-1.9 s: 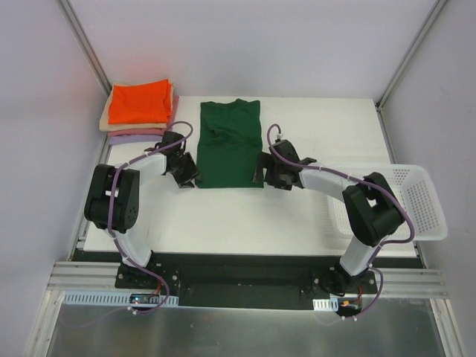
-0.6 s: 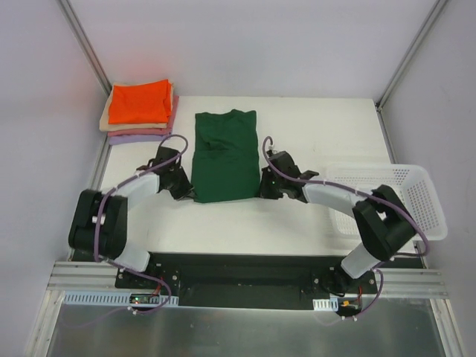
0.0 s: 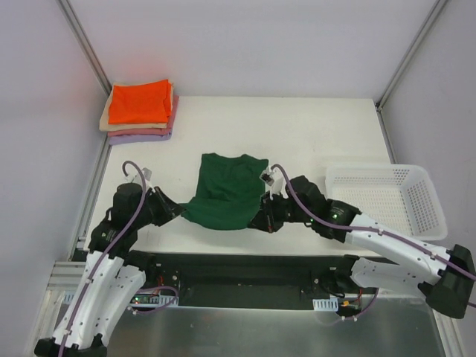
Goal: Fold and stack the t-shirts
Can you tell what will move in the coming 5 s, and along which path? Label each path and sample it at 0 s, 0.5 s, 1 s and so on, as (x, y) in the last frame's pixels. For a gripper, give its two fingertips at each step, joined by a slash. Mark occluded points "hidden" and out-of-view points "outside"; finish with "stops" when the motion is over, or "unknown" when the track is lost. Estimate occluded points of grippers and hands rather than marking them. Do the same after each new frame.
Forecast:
dark green t-shirt: (227, 193) (228, 202) (234, 198) (236, 195) (237, 188) (234, 182) stops
robot's left gripper: (184, 207)/(184, 207) (184, 195)/(184, 195) (200, 175)/(200, 175) (204, 165)/(204, 165) (207, 156)/(207, 156) (209, 154)/(210, 153) (206, 146)/(223, 134) (214, 158)/(230, 147) (212, 156)/(228, 145) (213, 177)/(231, 168) (211, 202)/(229, 193)
robot's right gripper: (248, 224)/(248, 224) (258, 210)/(258, 210) (269, 196)/(269, 196) (272, 184)/(272, 184) (273, 171)/(273, 171) (269, 164)/(272, 164) (251, 160)/(271, 160) (245, 163)/(262, 165) (247, 163)/(264, 162) (243, 193)/(259, 187) (247, 205)/(264, 200)

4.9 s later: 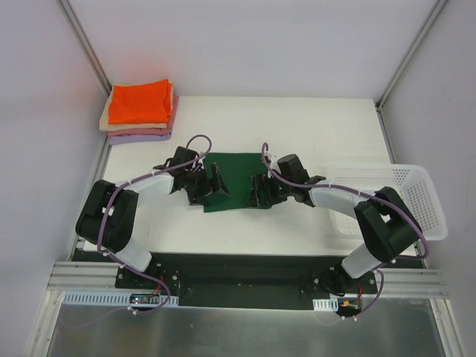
dark green t-shirt: (237, 181) (237, 181) (237, 181) (241, 181) (245, 179) (216, 153) (171, 103) (164, 94) (162, 86) (159, 81) (151, 82)
robot's left gripper: (211, 202)/(229, 193) (206, 190)/(225, 183) (198, 185)/(218, 177) (211, 185)/(224, 180) (222, 178)/(222, 178) (194, 137)/(194, 137) (153, 82)/(154, 82) (152, 76)/(152, 76) (151, 69)/(152, 69) (149, 64)/(150, 64) (134, 64)/(134, 64)
robot's right gripper: (247, 204)/(264, 200) (265, 186)/(285, 180) (272, 197)/(293, 192) (285, 194)/(308, 191) (293, 192)/(317, 191) (298, 191)/(323, 191) (301, 193)/(326, 192) stops

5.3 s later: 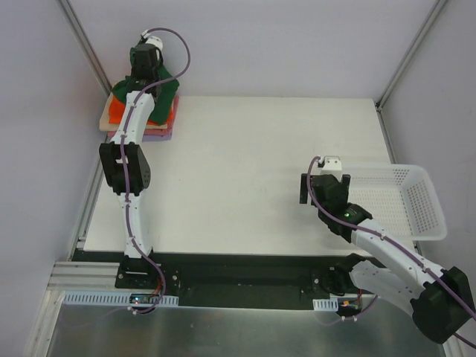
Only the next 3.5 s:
dark green t-shirt: (147, 89) (157, 81) (160, 81) (150, 90) (143, 93) stops
robot's left gripper: (136, 72)/(136, 72) (147, 58)/(148, 58) (146, 60)/(147, 60) (136, 76)/(136, 76) (122, 87)/(123, 87) (104, 86)/(128, 83) (109, 91)/(135, 80) (156, 181)/(180, 171)

